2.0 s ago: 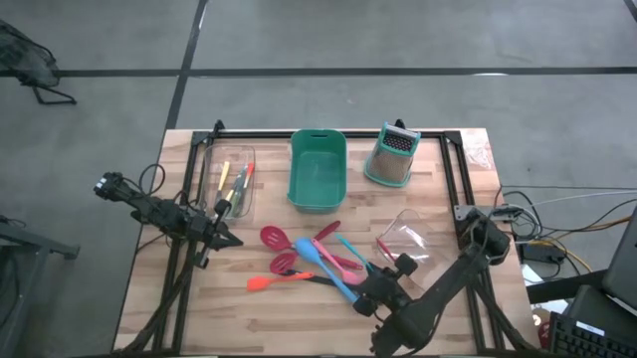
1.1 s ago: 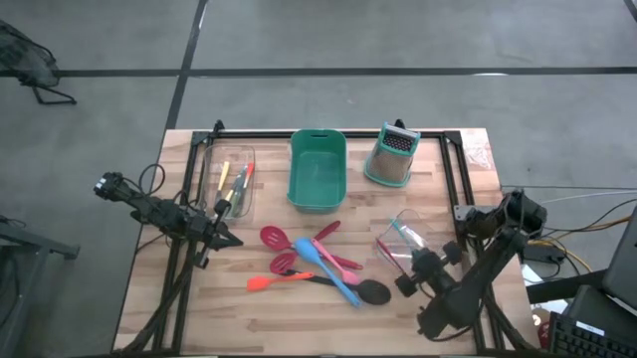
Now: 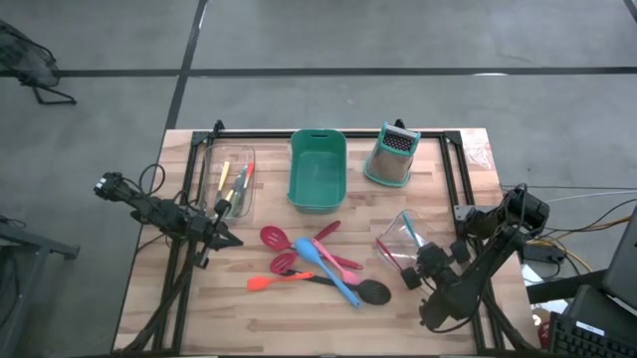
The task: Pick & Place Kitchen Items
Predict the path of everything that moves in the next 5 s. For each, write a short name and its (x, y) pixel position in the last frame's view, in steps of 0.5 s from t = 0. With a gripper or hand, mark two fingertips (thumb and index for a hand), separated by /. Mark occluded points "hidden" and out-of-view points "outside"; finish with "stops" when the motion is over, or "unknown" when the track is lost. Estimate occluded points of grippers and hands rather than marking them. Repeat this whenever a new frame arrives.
robot's right gripper: (420, 251)/(423, 249) (406, 256)/(414, 250) (375, 267)/(383, 257) (351, 278)/(355, 269) (328, 285)/(331, 275) (304, 289)/(305, 277) (291, 290)/(291, 275) (295, 285)/(295, 274) (302, 282)/(302, 273) stops

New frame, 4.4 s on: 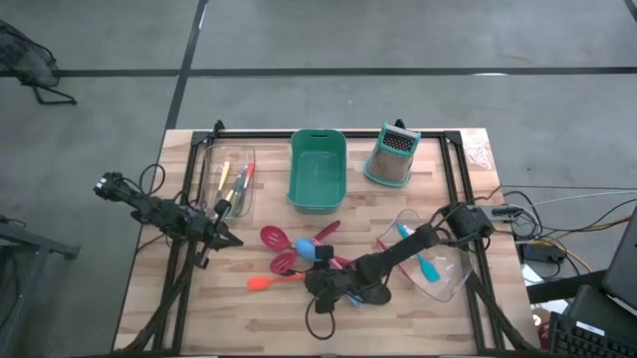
orange spatula: (279, 280) (276, 282) (273, 283) (271, 286) (280, 283) (310, 279) (343, 278) (375, 261) (406, 244) (417, 243) (418, 248)
robot's right gripper: (304, 281)/(304, 273) (301, 280)/(302, 274) (299, 283)/(299, 279) (297, 284)/(297, 280) (302, 281)/(303, 277) (343, 283)/(344, 279) (368, 305)/(370, 301) (396, 291)/(398, 287) (426, 265)/(429, 263) (432, 267)/(438, 262) (411, 274)/(419, 264)

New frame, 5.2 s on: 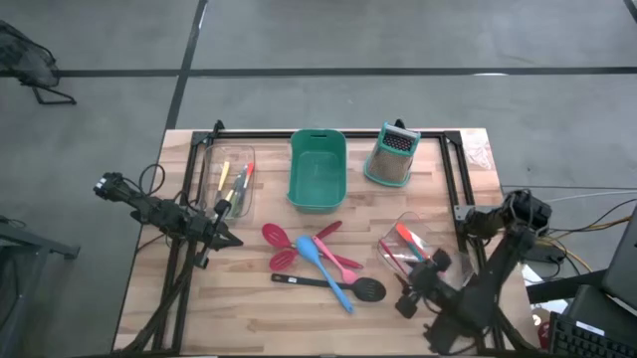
pink spatula: (336, 262) (336, 262) (336, 262) (336, 262) (336, 262) (336, 261) (337, 260) (337, 260) (333, 252) (347, 254) (379, 259)
human hand: outside outside (7, 132)/(13, 147) (42, 43)/(50, 54) outside outside outside outside outside outside outside
robot's right gripper: (394, 273)/(402, 263) (353, 270)/(359, 260) (332, 255)/(339, 243) (322, 258)/(330, 244) (322, 256)/(328, 245) (323, 257)/(328, 248) (325, 253)/(327, 250) (325, 252)/(326, 250) (323, 247)/(325, 244) (341, 252)/(343, 249) (379, 255)/(381, 253)

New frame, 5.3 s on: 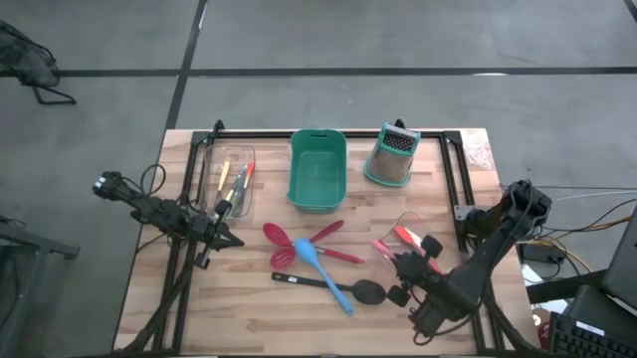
pink spatula: (398, 262) (416, 257) (416, 263) stops
robot's right gripper: (391, 258)/(392, 256) (403, 255)/(405, 253) (404, 254)/(409, 249) (379, 258)/(387, 248) (346, 234)/(355, 224) (342, 231)/(348, 225) (335, 238)/(338, 234) (316, 258)/(320, 249) (309, 267)/(314, 253) (304, 274)/(310, 261) (308, 276)/(314, 263)

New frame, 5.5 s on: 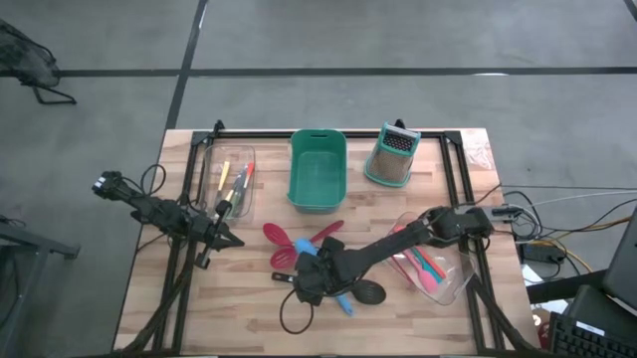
blue spoon: (322, 273) (322, 273) (322, 272) (322, 271) (321, 271) (321, 271) (321, 271) (319, 268) (307, 267) (303, 224) (301, 171)
black slotted spoon: (331, 285) (331, 285) (333, 283) (334, 280) (335, 277) (335, 277) (335, 277) (340, 268) stops
robot's right gripper: (310, 273)/(315, 261) (312, 274)/(318, 261) (312, 273)/(317, 263) (314, 268)/(316, 264) (315, 265)/(315, 264) (312, 269)/(315, 264) (313, 268)/(318, 259) (314, 265)/(315, 263) (302, 268)/(303, 266) (291, 229)/(292, 227) (295, 165)/(297, 163)

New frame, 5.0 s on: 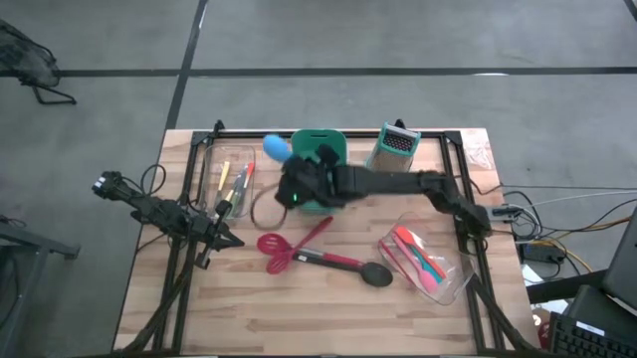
blue spoon: (301, 171) (309, 158) (320, 167) stops
narrow crimson slotted spoon: (298, 246) (298, 246) (298, 246) (298, 246) (298, 246) (298, 246) (298, 246) (298, 246) (301, 247) (291, 244) (295, 228)
robot's right gripper: (295, 165)/(297, 163) (308, 153)/(310, 152) (317, 164)/(319, 162) (308, 168)/(314, 161) (292, 237)/(292, 224) (284, 273)/(281, 263) (282, 271)/(279, 261) (280, 268)/(279, 263) (277, 265)/(277, 264) (264, 254)/(264, 253) (273, 218)/(273, 218)

